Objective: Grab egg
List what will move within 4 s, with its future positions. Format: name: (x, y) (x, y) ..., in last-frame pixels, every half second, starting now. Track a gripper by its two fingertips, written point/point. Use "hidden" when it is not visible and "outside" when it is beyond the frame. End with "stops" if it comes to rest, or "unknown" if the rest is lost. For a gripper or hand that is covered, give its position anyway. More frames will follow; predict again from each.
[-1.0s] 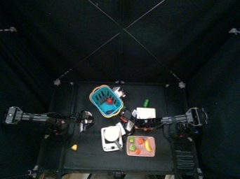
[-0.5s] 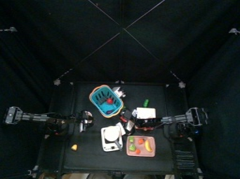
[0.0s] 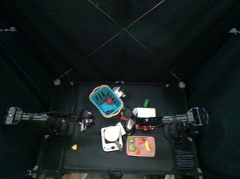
robot's left gripper: (99, 117)/(98, 125) (99, 111)/(99, 119) (90, 109)/(93, 115) (86, 114)/(92, 118) (85, 117)/(92, 119) (85, 115)/(93, 117) stops

